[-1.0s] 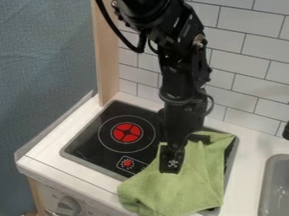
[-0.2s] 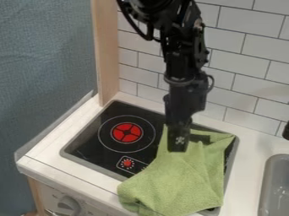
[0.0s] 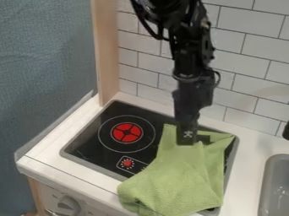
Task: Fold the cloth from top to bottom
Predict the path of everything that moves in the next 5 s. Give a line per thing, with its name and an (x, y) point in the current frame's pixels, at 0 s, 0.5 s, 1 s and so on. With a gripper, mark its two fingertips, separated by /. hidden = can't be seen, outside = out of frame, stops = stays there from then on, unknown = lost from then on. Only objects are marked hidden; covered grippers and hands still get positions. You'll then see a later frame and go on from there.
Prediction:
green cloth: (182, 174) (182, 174) (181, 174) (181, 173) (180, 171) (178, 167) (175, 162) (175, 163) (176, 173) (175, 179) (175, 180)
black robot gripper: (185, 144)/(182, 122) (191, 139)/(188, 122) (189, 137)/(185, 124) (189, 138)/(185, 131) (186, 134)/(182, 130) (181, 123)/(177, 120) (173, 112)/(169, 110) (167, 116)/(163, 114) (169, 148)/(163, 145) (176, 176)/(169, 174) (177, 185)/(170, 182)

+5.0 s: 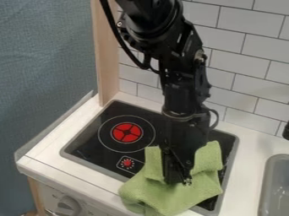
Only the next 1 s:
green cloth: (175, 180) (173, 177) (172, 173)
black robot gripper: (177, 185)/(170, 182) (177, 186)/(167, 170) (177, 188)/(164, 158)

